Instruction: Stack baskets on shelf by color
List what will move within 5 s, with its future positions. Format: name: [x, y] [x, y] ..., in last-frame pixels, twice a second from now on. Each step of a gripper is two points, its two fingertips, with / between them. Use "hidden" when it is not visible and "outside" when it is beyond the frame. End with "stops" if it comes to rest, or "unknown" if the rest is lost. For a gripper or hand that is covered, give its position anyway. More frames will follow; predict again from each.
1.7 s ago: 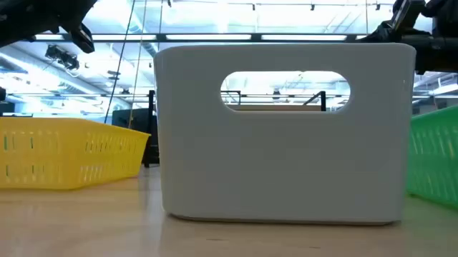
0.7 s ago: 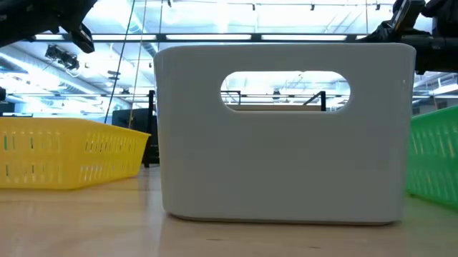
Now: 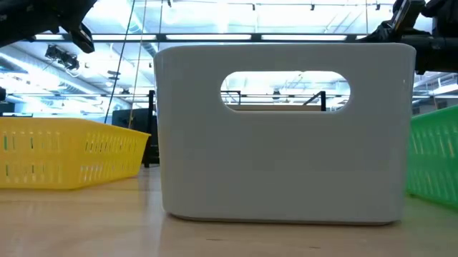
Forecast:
robot's right gripper: [333, 50]/[333, 51] [333, 50]/[333, 51] [333, 50]/[333, 51] [328, 6]/[328, 7] outside outside outside [303, 1]/[309, 14] [386, 48]/[405, 56] [399, 112]/[425, 116] [408, 143]/[436, 146]

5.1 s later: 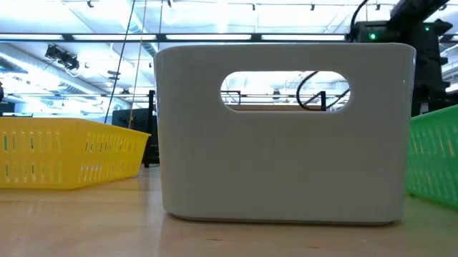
yellow slotted basket: hidden hidden [415, 127] [370, 76] [332, 71] [299, 81] [282, 92] stops
robot's right gripper: [412, 149]/[440, 151] [420, 155]/[430, 156] [411, 132]/[412, 132] [347, 64]/[347, 64] [293, 49]/[294, 50] [276, 70]/[278, 71] [274, 69]/[284, 76] [279, 56]/[285, 66] [290, 66]/[289, 68] [286, 82]/[284, 84] [296, 89]/[296, 89]

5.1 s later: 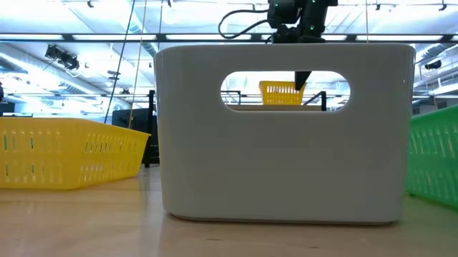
yellow slotted basket: [282, 94] [291, 92] stops
green slotted basket: hidden hidden hidden hidden hidden hidden hidden [217, 102] [233, 43] [221, 66] [222, 78]
robot's left gripper: outside outside outside outside [194, 41]/[190, 30] [202, 96]/[190, 87] [199, 153]/[190, 152] [196, 110]/[195, 110] [227, 13]/[227, 12] [214, 63]/[214, 63] [227, 76]/[227, 76]
robot's right gripper: [298, 89]/[298, 89] [309, 86]/[309, 86] [309, 84]/[308, 85] [312, 65]/[312, 68] [331, 18]/[335, 31] outside/[362, 5] outside/[373, 1] outside/[380, 6] outside/[373, 11] stops

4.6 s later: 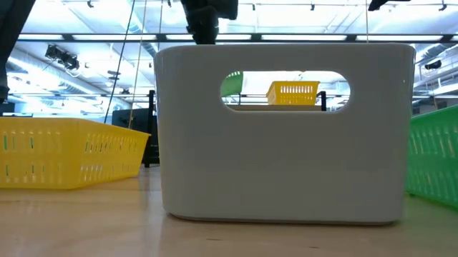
green slotted basket: [217, 75] [224, 79] [231, 83] [239, 88] [241, 93] stops
robot's left gripper: [217, 66]/[217, 66] [229, 80]/[229, 80] [237, 82]/[237, 82] [237, 82]/[237, 83] [235, 81]/[236, 82] [238, 80]/[239, 81] [247, 76]/[248, 76] [254, 71]/[257, 70] [226, 80]/[225, 82] [222, 78]/[221, 78] [222, 78]/[220, 78]

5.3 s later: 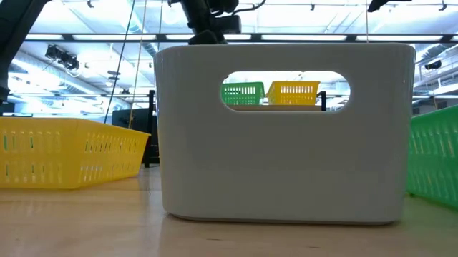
robot's left gripper: [228, 78]/[225, 78] [227, 89]/[225, 89] [230, 87]/[229, 87] [234, 85]/[234, 85] [231, 86]/[231, 86] [230, 87]/[230, 87] [231, 87]/[230, 87] [231, 86]/[231, 86] [235, 78]/[235, 78] [231, 50]/[232, 48] [232, 3]/outside

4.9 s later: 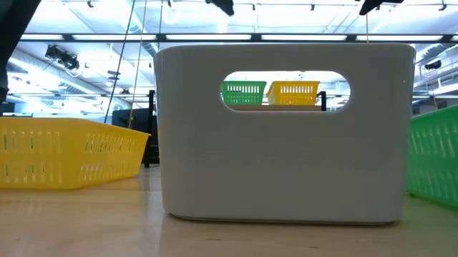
white plastic bin with handles: [284, 133] [284, 133] [284, 133] [284, 133] [284, 133] [284, 133] [259, 103] [227, 67] [216, 34] [211, 3] [198, 18]
robot's left gripper: [232, 13]/[230, 5] outside outside outside outside [242, 90]/[241, 36] [258, 115]/[258, 114] [217, 33]/[217, 32] outside outside [192, 5]/[192, 5]
robot's right gripper: [357, 1]/[362, 14] outside/[364, 12] outside/[367, 9] outside/[373, 2] outside outside outside outside outside stops

